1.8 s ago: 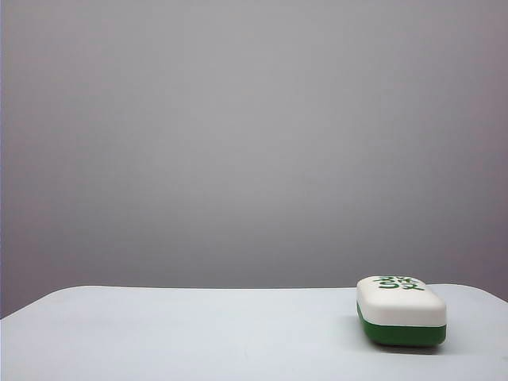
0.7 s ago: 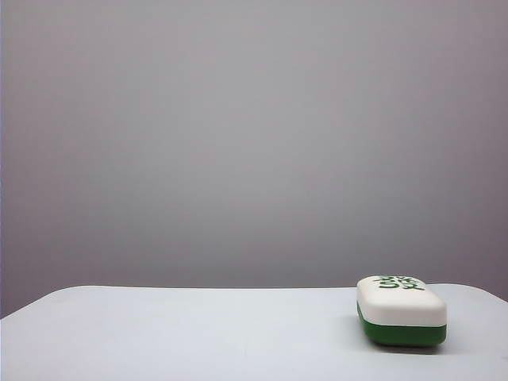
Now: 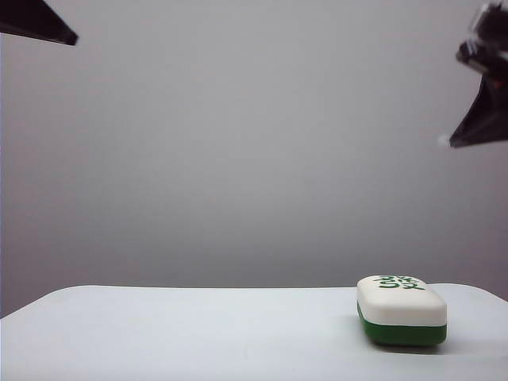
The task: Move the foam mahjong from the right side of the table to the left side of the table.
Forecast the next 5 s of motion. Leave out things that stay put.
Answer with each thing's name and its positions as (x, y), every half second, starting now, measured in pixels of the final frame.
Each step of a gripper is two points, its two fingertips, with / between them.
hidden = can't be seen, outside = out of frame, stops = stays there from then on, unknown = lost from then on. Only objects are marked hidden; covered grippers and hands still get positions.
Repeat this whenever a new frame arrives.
white and green foam mahjong tile: (401, 311) (401, 311) (401, 311) (389, 310) (365, 308) (313, 307) (265, 306) (227, 303) (203, 301) (181, 304) (146, 307)
robot's left gripper: (72, 37)/(72, 37) (102, 53)/(102, 53) (113, 66)/(113, 66) (117, 77)/(117, 77) (77, 110)/(77, 110) (71, 116)/(71, 116) (67, 119)/(67, 119) (59, 111)/(59, 111) (55, 106)/(55, 106) (54, 107)/(54, 107) (17, 131)/(17, 131)
robot's right gripper: (456, 137)/(456, 137) (452, 236)/(452, 236) (474, 286)/(474, 286) (439, 311)/(439, 311) (407, 314)/(407, 314) (350, 314)/(350, 314) (309, 317)/(309, 317) (266, 321)/(266, 321) (249, 299)/(249, 299) (222, 304)/(222, 304) (171, 313)/(171, 313)

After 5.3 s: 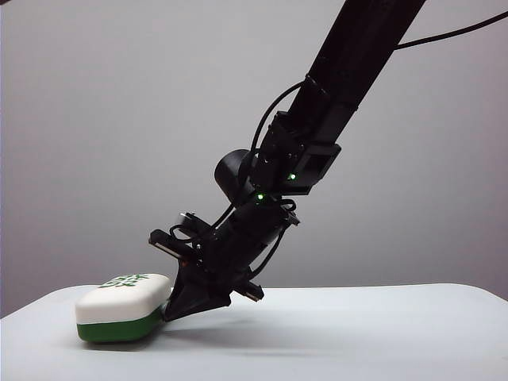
white and green foam mahjong tile: (123, 308) (117, 308) (110, 309) stops
robot's right gripper: (165, 319)/(165, 319) (154, 315)/(154, 315) (151, 317)/(151, 317) (171, 251)/(171, 251) (226, 91)/(226, 91) (337, 22)/(337, 22) outside outside outside outside outside

